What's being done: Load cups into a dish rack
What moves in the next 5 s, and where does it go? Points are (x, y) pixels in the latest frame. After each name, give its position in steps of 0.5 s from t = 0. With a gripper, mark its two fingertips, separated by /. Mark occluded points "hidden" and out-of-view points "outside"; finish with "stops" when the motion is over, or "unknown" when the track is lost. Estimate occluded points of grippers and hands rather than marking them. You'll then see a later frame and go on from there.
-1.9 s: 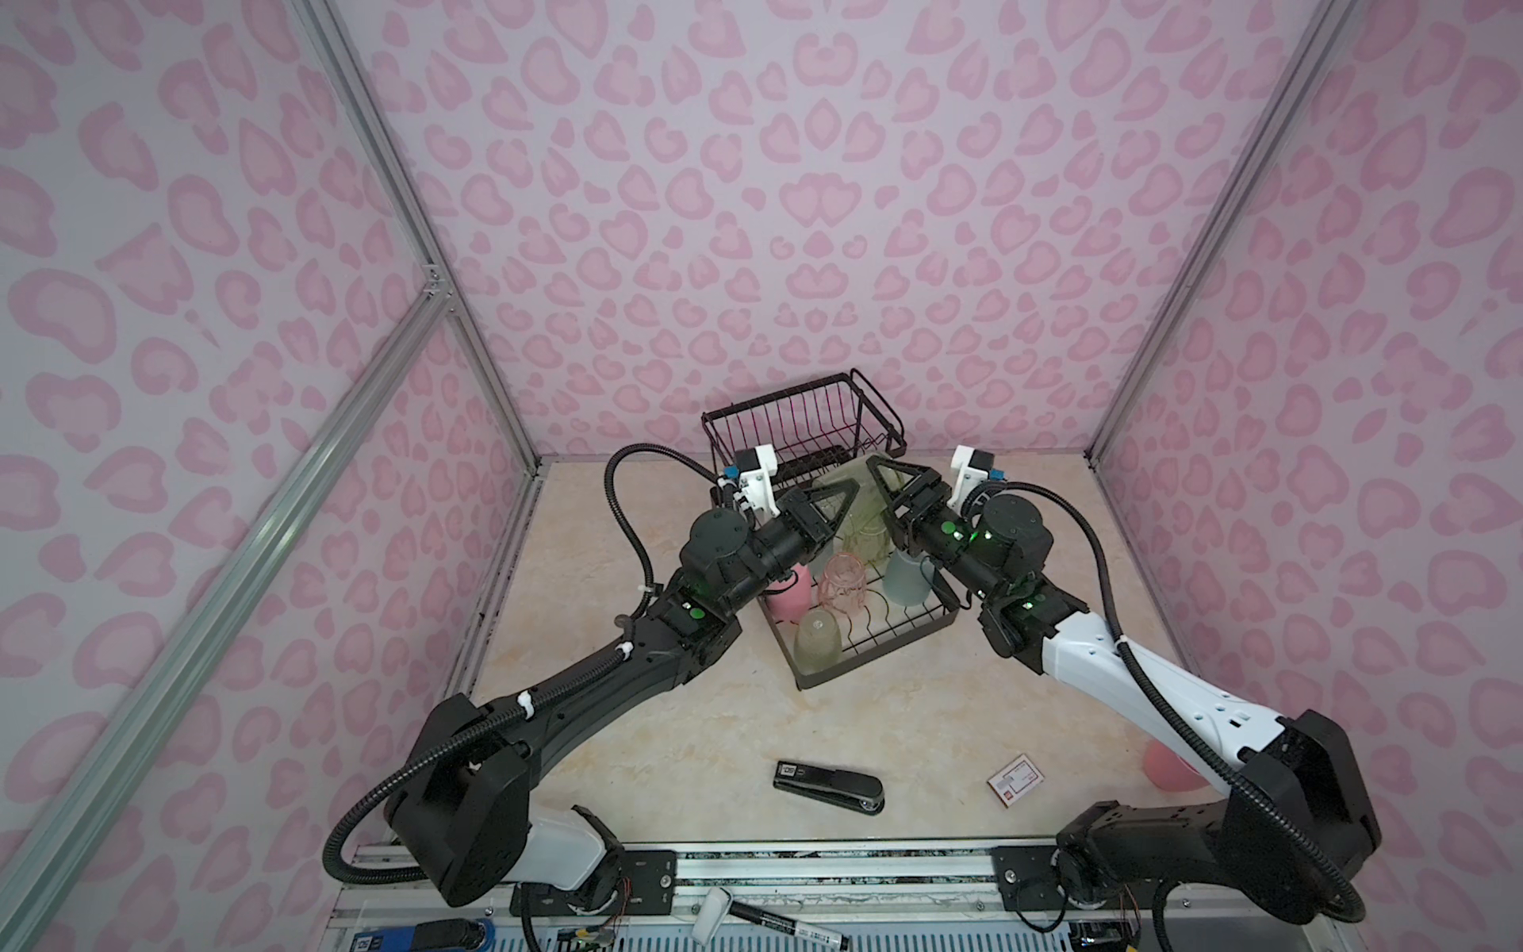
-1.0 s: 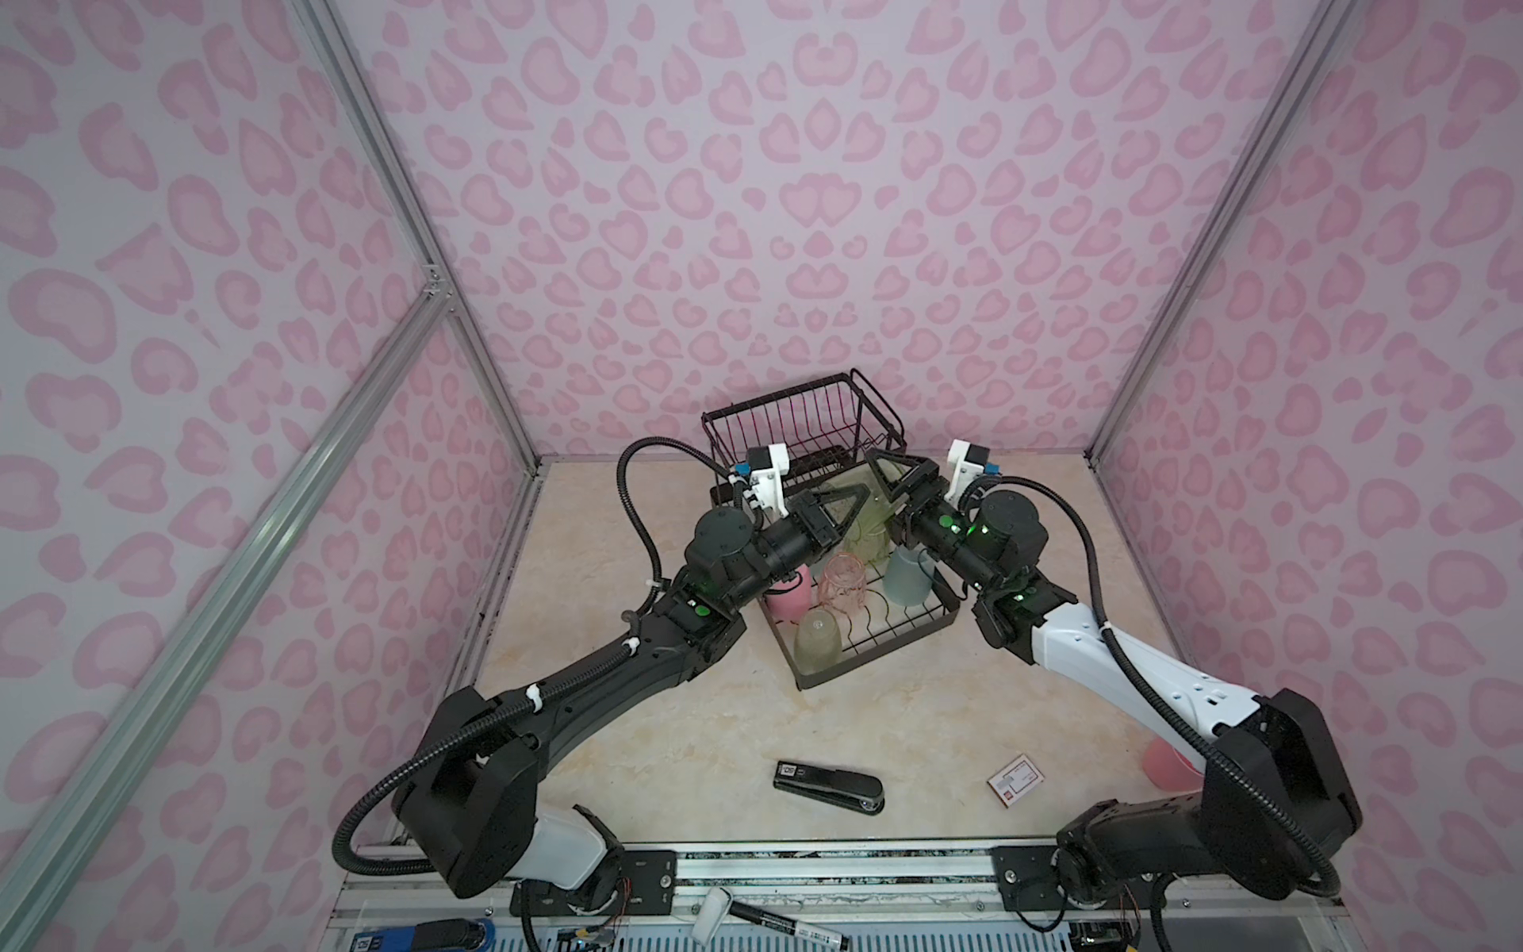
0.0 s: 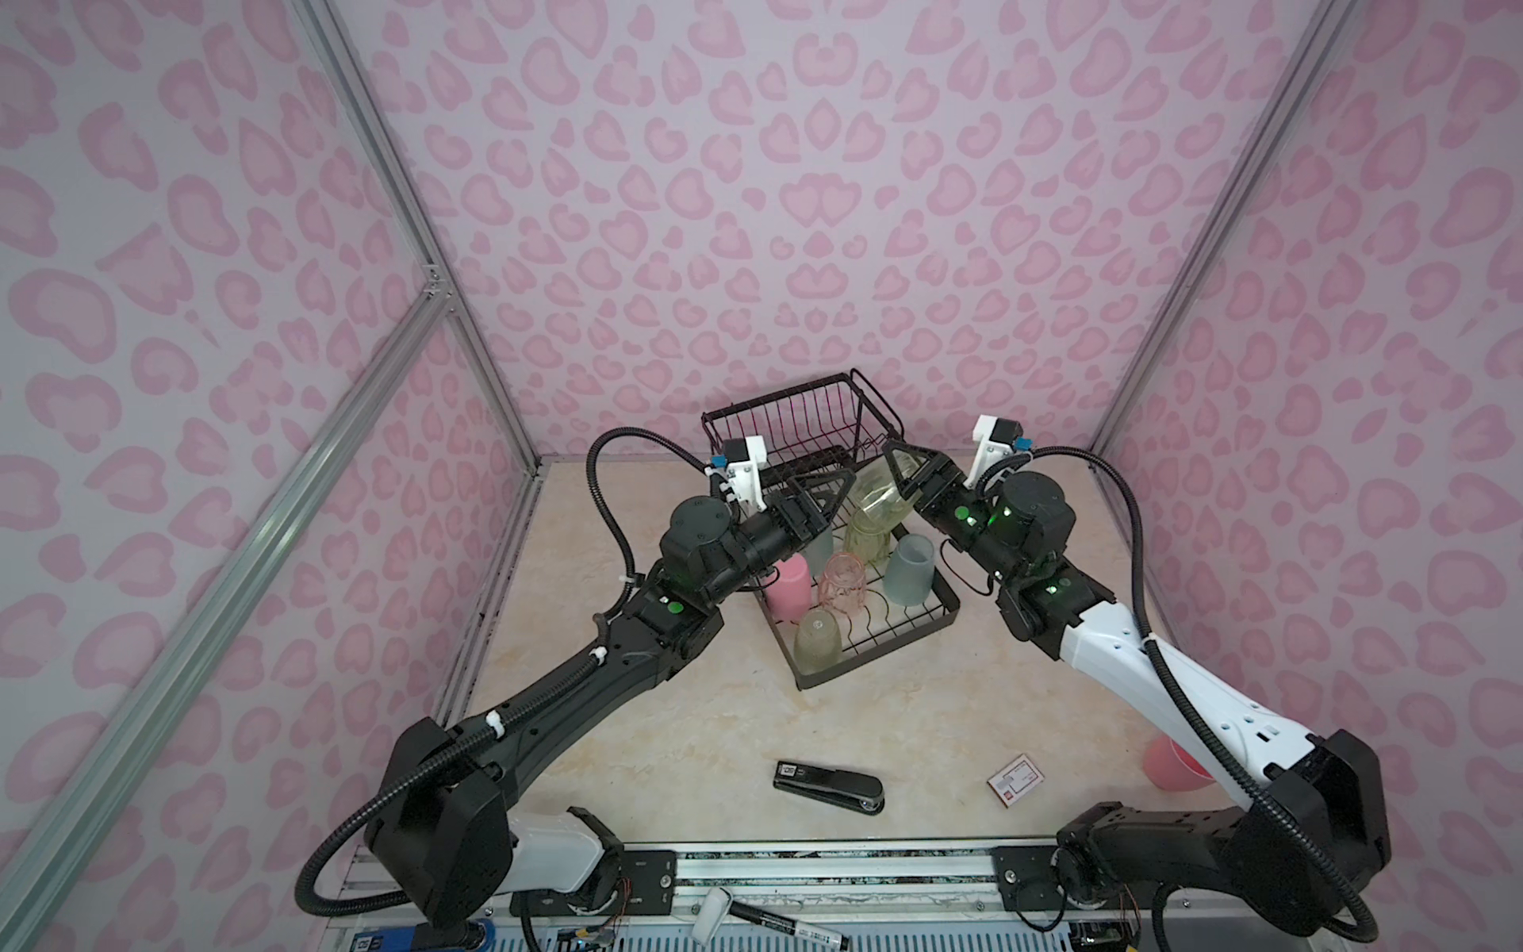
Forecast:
translucent green cup: (878, 493) (881, 448) (860, 418) (841, 398) (835, 400) (828, 402) (828, 412) stops
robot's left gripper: (836, 494)/(853, 476) (754, 498)/(795, 481) (708, 501)/(760, 491) (705, 495)/(758, 492) (703, 498)/(755, 498) (707, 504)/(757, 506) (711, 506)/(760, 509) (708, 508)/(757, 510) stops
robot's right gripper: (887, 446)/(905, 463) (866, 414)/(904, 415) (834, 398)/(873, 389) (814, 381)/(853, 369) (801, 375)/(838, 361) (802, 386)/(838, 373) (803, 393)/(838, 380) (798, 396)/(840, 380) (800, 385)/(847, 368) (803, 376)/(852, 359) (838, 346)/(891, 334)

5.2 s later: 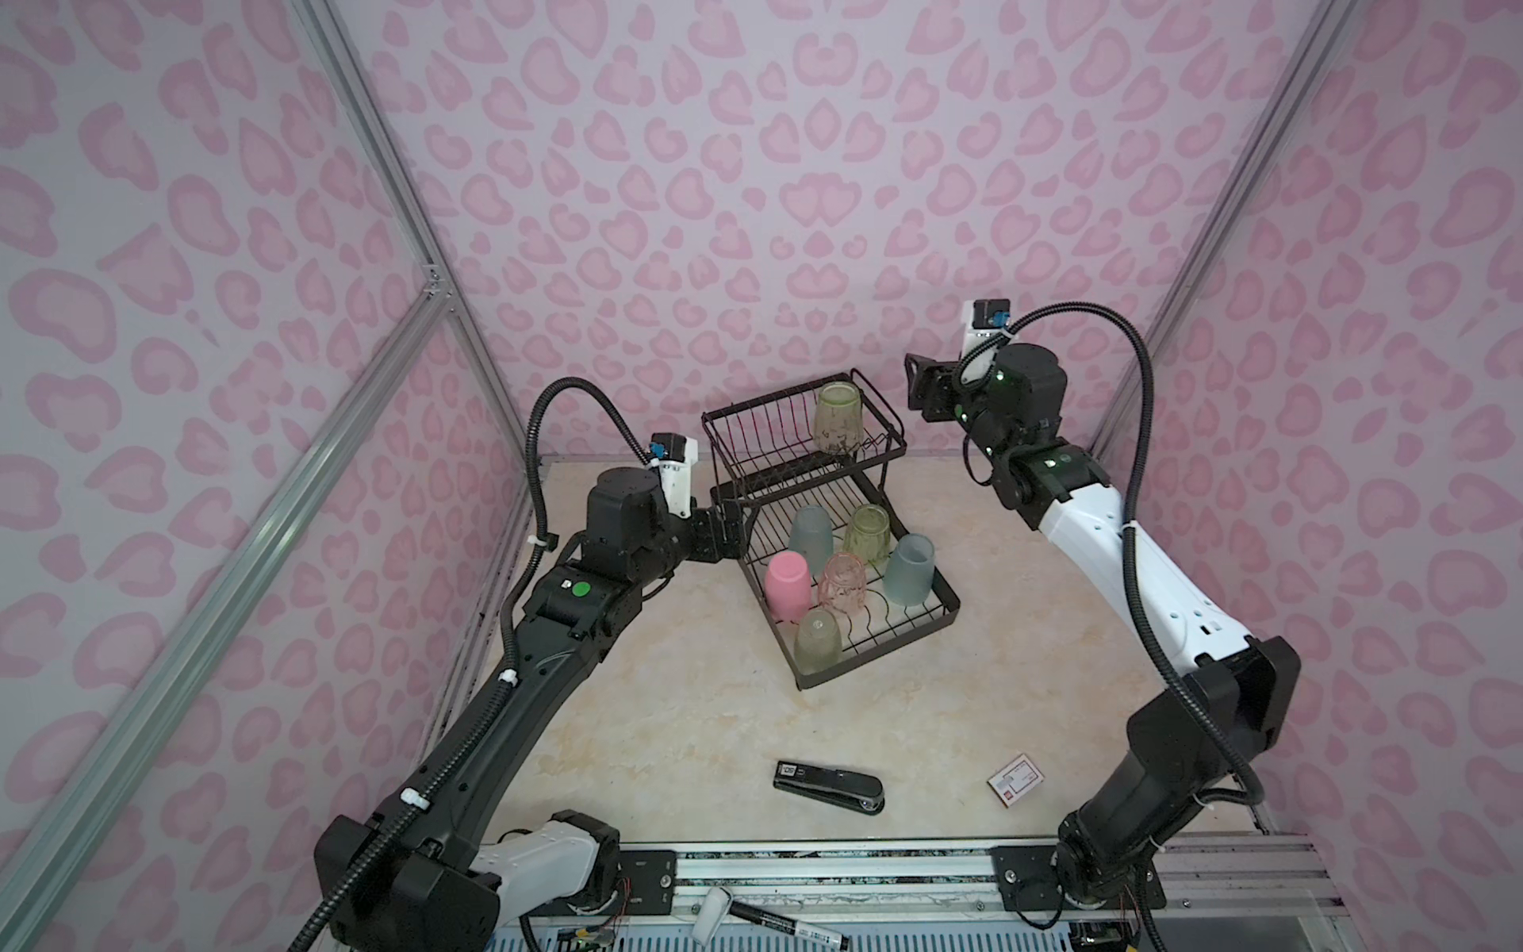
pink plastic cup: (1187, 754) (1187, 754) (1187, 754) (1187, 754) (1187, 754) (1187, 754) (1182, 751) (1178, 724) (1150, 665) (1067, 607) (985, 549)
robot's left gripper: (698, 502)/(758, 506) (771, 497)/(827, 520) (834, 565)/(879, 610) (853, 592)/(896, 641) (856, 596)/(899, 644) (856, 595)/(898, 644) (855, 594)/(897, 642) (850, 589)/(895, 638) (845, 585)/(892, 632) (816, 558)/(871, 596) (730, 508)/(799, 518)
robot's right gripper: (908, 357)/(957, 355) (1070, 498)/(1123, 517) (1148, 623)/(1196, 660) (1174, 685)/(1214, 726) (1166, 709)/(1193, 744) (1165, 706)/(1183, 731) (1166, 719)/(1174, 730) (1175, 702)/(1177, 705) (1157, 630)/(1159, 631) (1112, 561)/(1114, 562) (1018, 529)/(1019, 529)

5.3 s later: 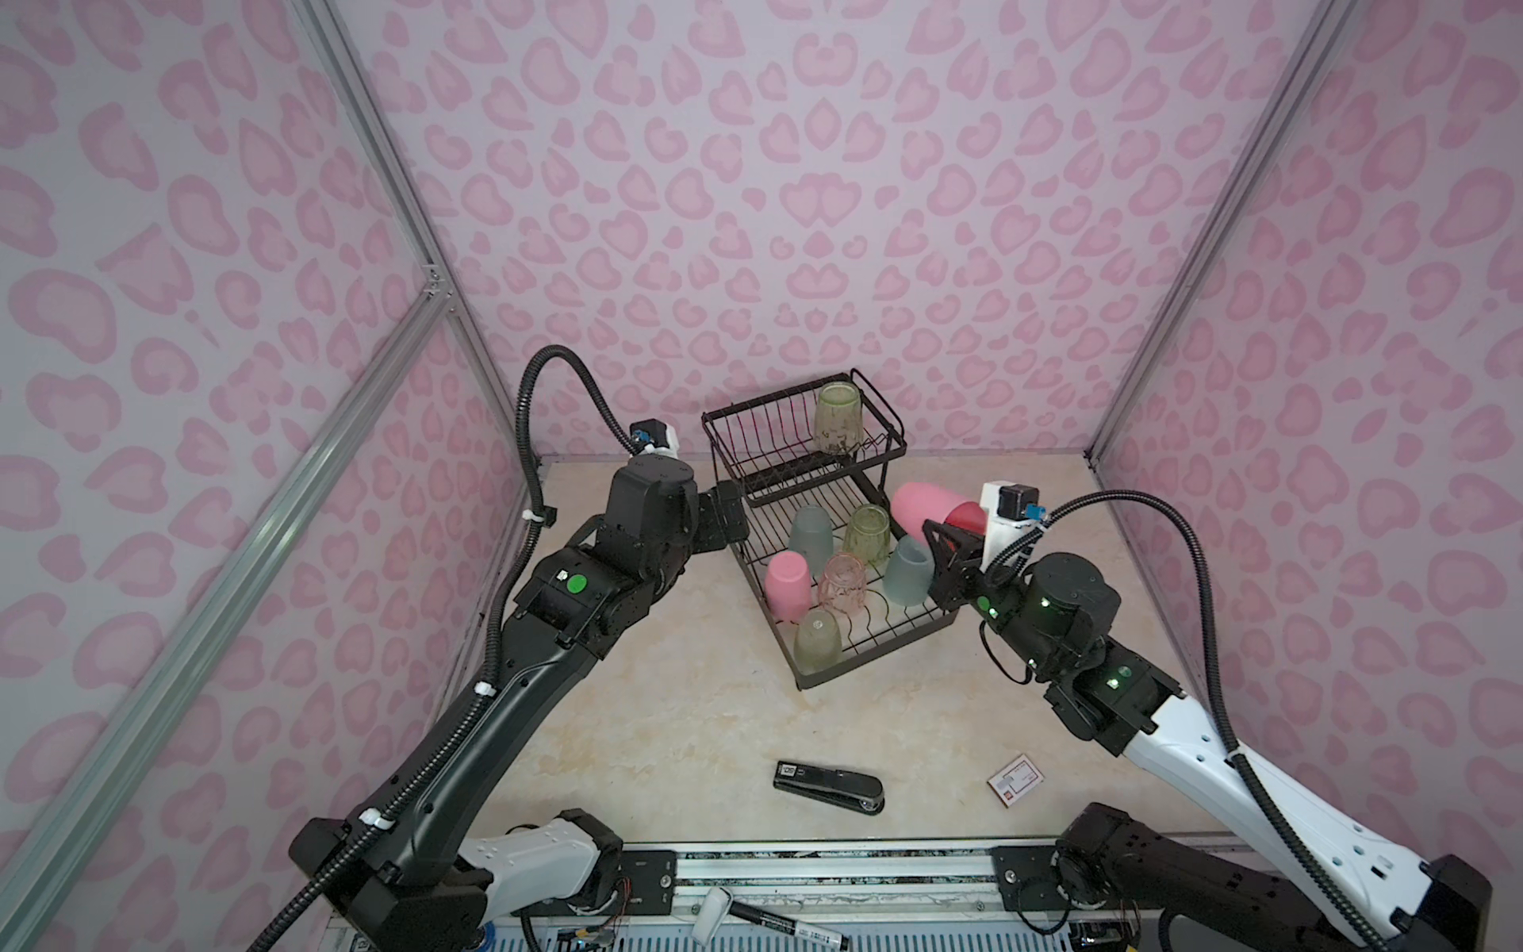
pink plastic cup: (935, 514) (832, 520) (788, 510) (765, 503) (760, 511) (753, 515) (736, 501) (716, 458) hidden hidden hidden
robot's left gripper: (669, 502)/(739, 490) (681, 520)/(732, 480) (711, 537)/(740, 479) (735, 528)/(750, 465) (740, 521)/(747, 473) (735, 519)/(742, 475) (716, 504)/(725, 462) (677, 455)/(695, 415) (698, 389)/(737, 360) (725, 378)/(772, 363) (742, 380)/(787, 372)
robot's right gripper: (924, 524)/(926, 524) (826, 544)/(827, 543) (788, 537)/(788, 536) (762, 524)/(762, 523) (760, 538)/(760, 537) (758, 551)/(766, 537) (784, 550)/(798, 531) (875, 546)/(901, 529) (915, 566)/(947, 555) (933, 582)/(966, 575) (936, 591)/(969, 585)

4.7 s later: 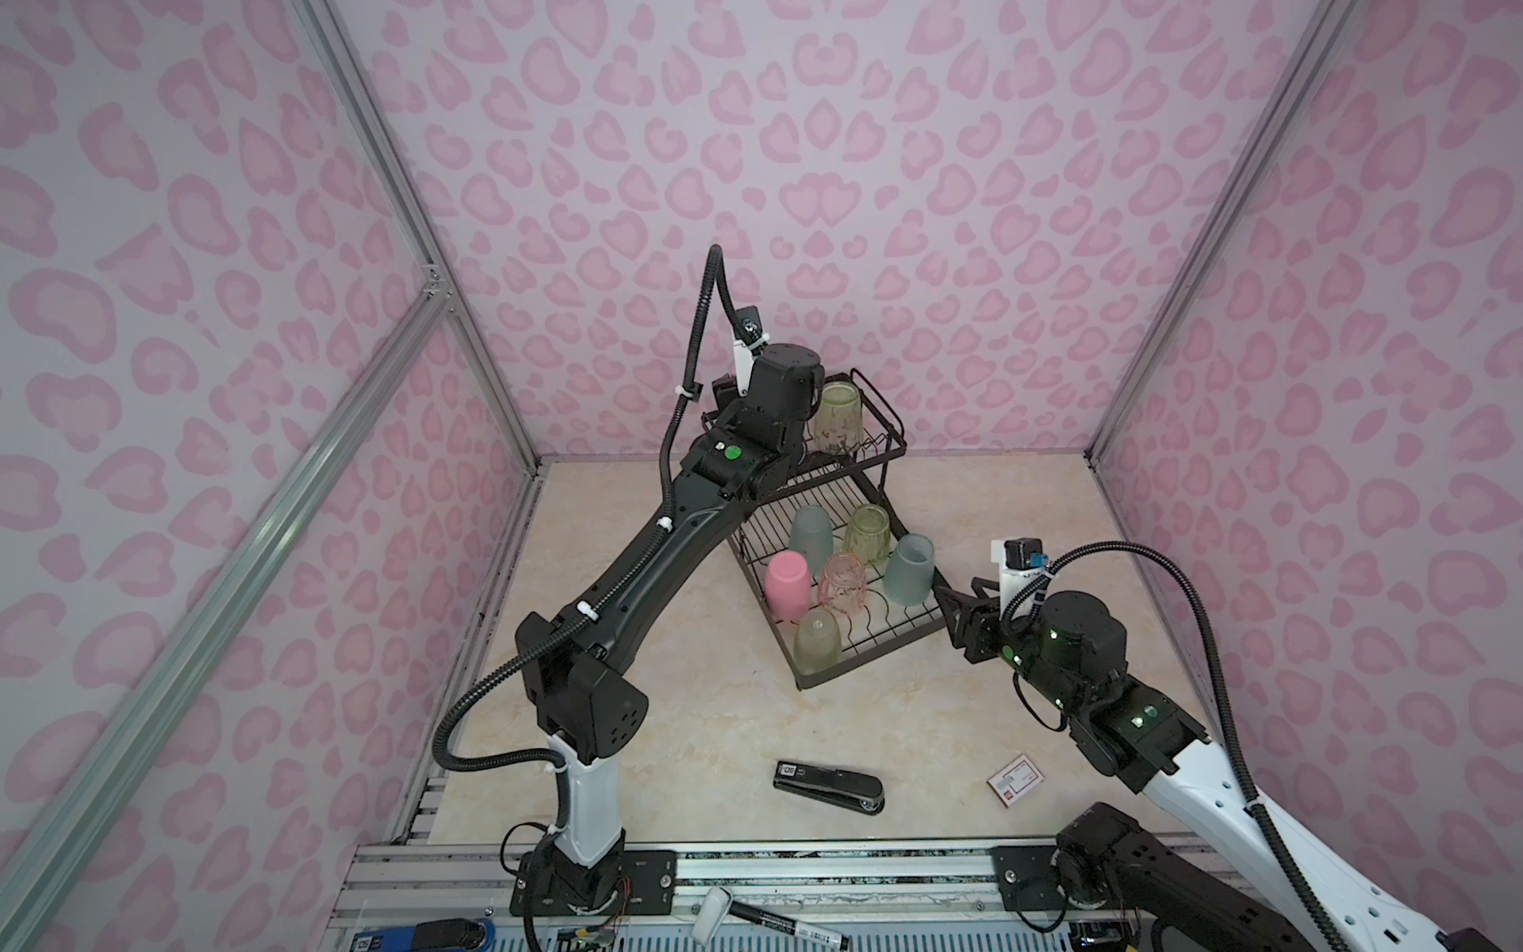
robot's left gripper: (733, 377)/(780, 365) (737, 388)/(780, 381) (739, 400)/(780, 392) (744, 413)/(784, 403) (744, 413)/(784, 403) (740, 418)/(798, 410) (730, 391)/(792, 385) (671, 397)/(741, 388) (609, 482)/(679, 471) (561, 542)/(626, 522) (557, 593)/(616, 571)
robot's right gripper: (936, 590)/(970, 583) (935, 593)/(968, 586) (931, 599)/(964, 592) (931, 599)/(963, 592) (931, 600)/(963, 593) (932, 599)/(966, 591) (933, 590)/(980, 581) (966, 561)/(1027, 557) (1050, 544)/(1116, 563) (1089, 564)/(1156, 594) (1081, 583)/(1147, 610)

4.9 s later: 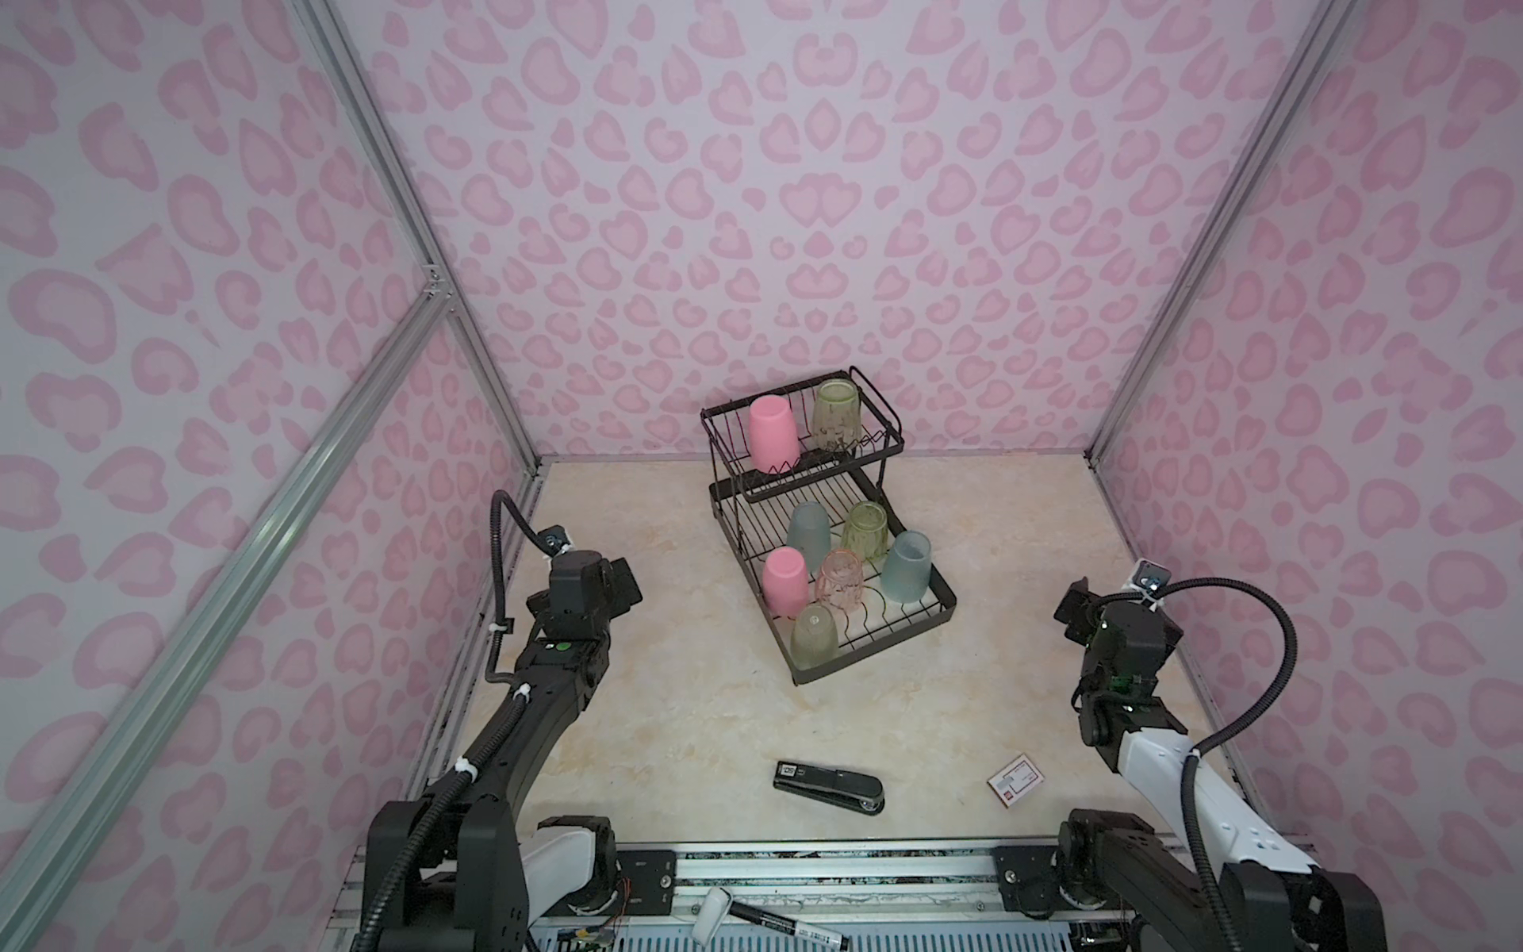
robot's left gripper: (556, 591)/(615, 567) (568, 604)/(627, 591) (560, 598)/(621, 586) (557, 591)/(618, 579) (585, 589)/(642, 581) stops
robot's right gripper: (1085, 582)/(1152, 610) (1056, 588)/(1121, 607) (1047, 589)/(1113, 604) (1049, 584)/(1115, 600) (1038, 580)/(1102, 592) (1023, 579)/(1085, 588) (1011, 573)/(1073, 581) stops

